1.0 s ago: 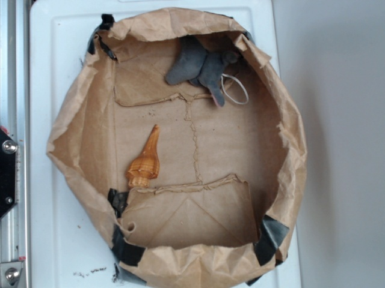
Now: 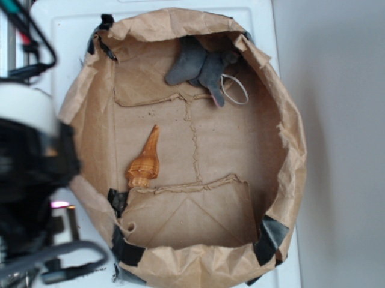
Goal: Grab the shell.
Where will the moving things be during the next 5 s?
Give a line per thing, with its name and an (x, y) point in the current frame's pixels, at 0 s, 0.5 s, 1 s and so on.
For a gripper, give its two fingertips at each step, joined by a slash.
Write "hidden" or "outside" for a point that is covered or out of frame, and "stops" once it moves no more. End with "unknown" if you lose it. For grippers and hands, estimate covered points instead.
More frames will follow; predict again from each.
orange spiral shell: (145, 162) (145, 162) (145, 162) (145, 162) (145, 162) (145, 162) (145, 162) (145, 162) (145, 162) (157, 159) (176, 154)
black robot gripper: (65, 225)/(60, 150) (145, 177)/(141, 110) (156, 169)/(153, 103) (178, 164)/(174, 99) (201, 159)/(195, 95) (205, 161)/(202, 99) (195, 170)/(197, 108) (175, 158)/(167, 95) (138, 168)/(129, 107) (142, 176)/(138, 115) (164, 175)/(162, 116)

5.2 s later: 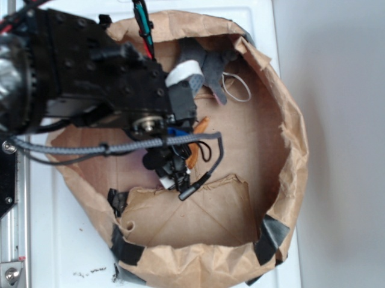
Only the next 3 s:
black robot gripper: (173, 175)/(172, 117) (156, 179)/(155, 115) (156, 178)/(151, 112) (180, 173)/(169, 112) (195, 182)/(188, 126) (202, 183)/(198, 131) (202, 181)/(199, 133)

